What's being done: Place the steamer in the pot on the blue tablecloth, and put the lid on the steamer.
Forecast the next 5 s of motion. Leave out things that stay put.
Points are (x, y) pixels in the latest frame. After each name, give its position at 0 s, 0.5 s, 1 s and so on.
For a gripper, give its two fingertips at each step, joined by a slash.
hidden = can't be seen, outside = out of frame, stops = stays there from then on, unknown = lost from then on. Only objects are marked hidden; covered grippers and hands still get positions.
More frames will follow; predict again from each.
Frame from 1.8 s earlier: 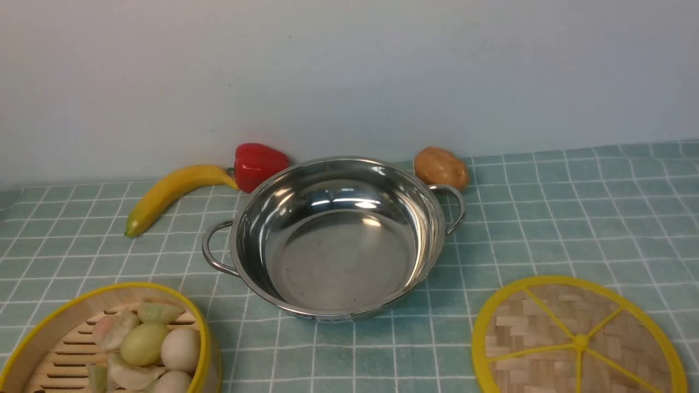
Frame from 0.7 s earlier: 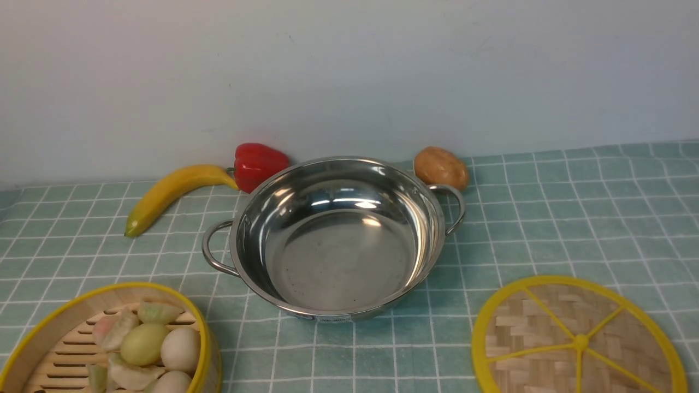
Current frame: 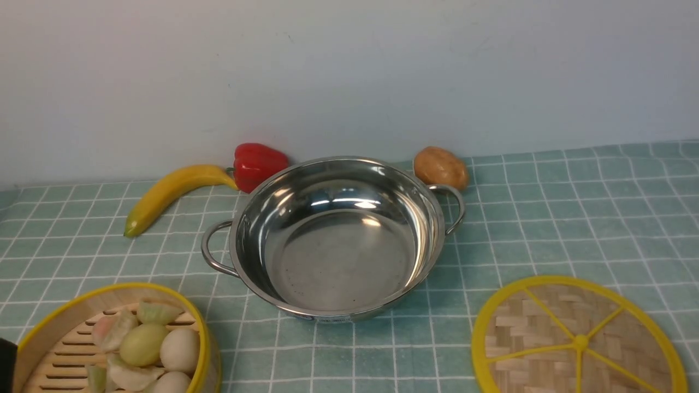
bamboo steamer basket with food: (109, 361) (109, 361) (109, 361) (109, 361) (109, 361) (109, 361) (105, 357) (90, 321) (202, 209) (295, 177) (332, 210)
robot's left gripper: outside/(6, 344) outside (54, 356)/(81, 368) outside outside outside outside outside (188, 265)/(189, 270) (322, 236)/(322, 240) (328, 269)/(328, 273)

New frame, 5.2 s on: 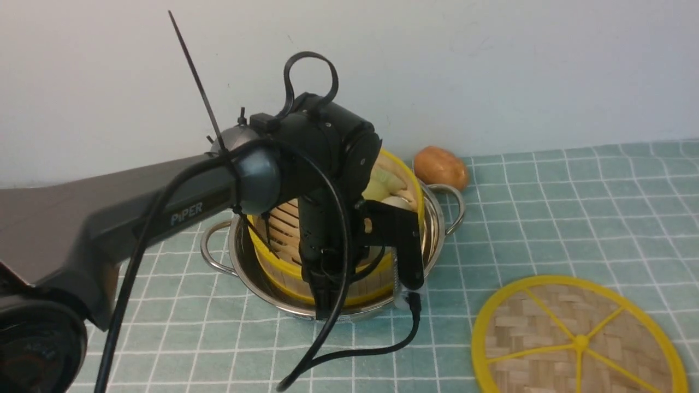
robot's left gripper: (330, 281)/(330, 285) (332, 277)/(332, 293) (309, 178)/(316, 221) (114, 45)/(116, 45) outside outside (2, 369)/(7, 369) outside outside outside outside

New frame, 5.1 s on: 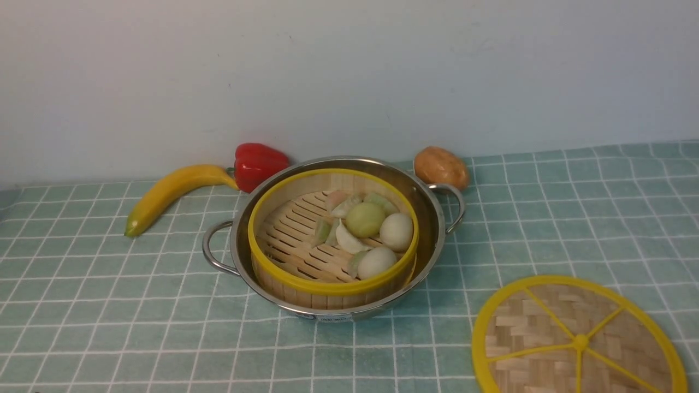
woven bamboo lid with yellow rim: (580, 354) (580, 354) (580, 354) (580, 354) (580, 354) (580, 354) (580, 354) (580, 354) (524, 257) (390, 174) (349, 203)
robot's right gripper: outside outside outside outside (610, 279)/(630, 269) (580, 354)/(599, 343) (575, 345)/(593, 335) (579, 345)/(591, 340) (538, 244)/(551, 239) (390, 158)/(399, 148) (359, 187)/(367, 178)

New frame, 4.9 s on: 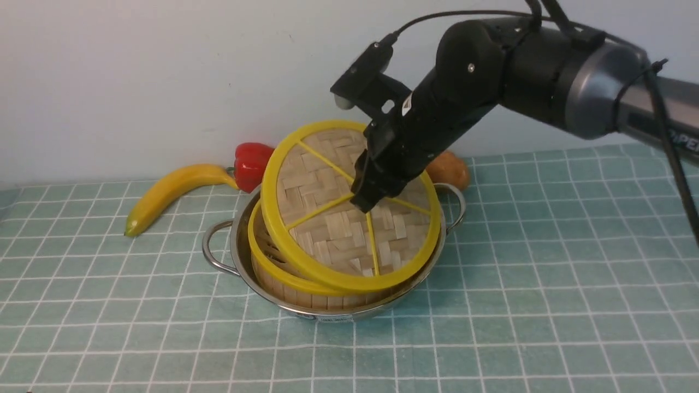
woven bamboo lid with yellow rim: (351, 206) (341, 204) (335, 213) (334, 207) (333, 203) (339, 186) (341, 206) (339, 210) (337, 214) (335, 218) (335, 222)
robot's right gripper: (361, 190)/(368, 181) (350, 183)/(358, 174) (333, 194)/(339, 184) (331, 189)/(337, 180) (331, 185)/(338, 175) (345, 175)/(352, 166) (340, 186)/(348, 177) (339, 187)/(346, 177) (335, 187)/(342, 178) (333, 196)/(340, 187) (333, 201)/(339, 192)

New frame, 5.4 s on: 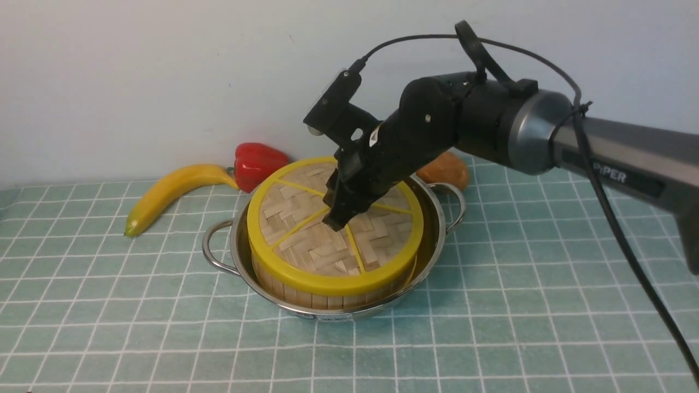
woven bamboo lid with yellow rim: (335, 225) (335, 223) (334, 214) (332, 208) (332, 207) (330, 193) (333, 215) (332, 214) (332, 218) (333, 226) (333, 226)
robot's right gripper: (333, 202)/(340, 193) (333, 201)/(340, 192) (330, 187)/(337, 178) (329, 189)/(336, 180) (327, 187)/(335, 178) (328, 168)/(336, 159) (329, 193)/(337, 184) (329, 188)/(336, 180) (328, 197)/(336, 188) (327, 201)/(336, 191) (320, 135)/(353, 106)

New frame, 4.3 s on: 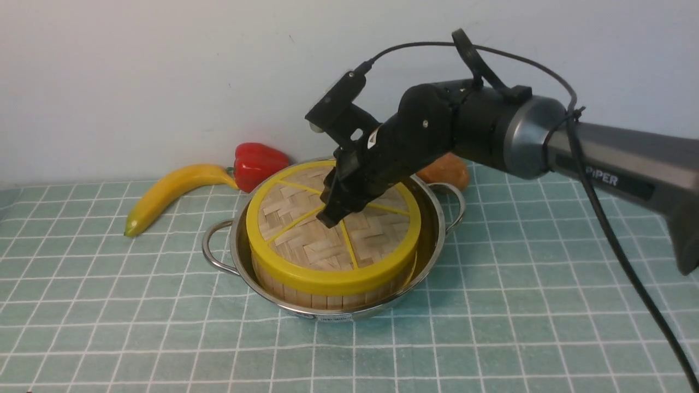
robot's right gripper: (328, 200)/(336, 192) (317, 195)/(346, 165) (343, 41)/(343, 41) (402, 59)/(404, 58) outside outside outside stops

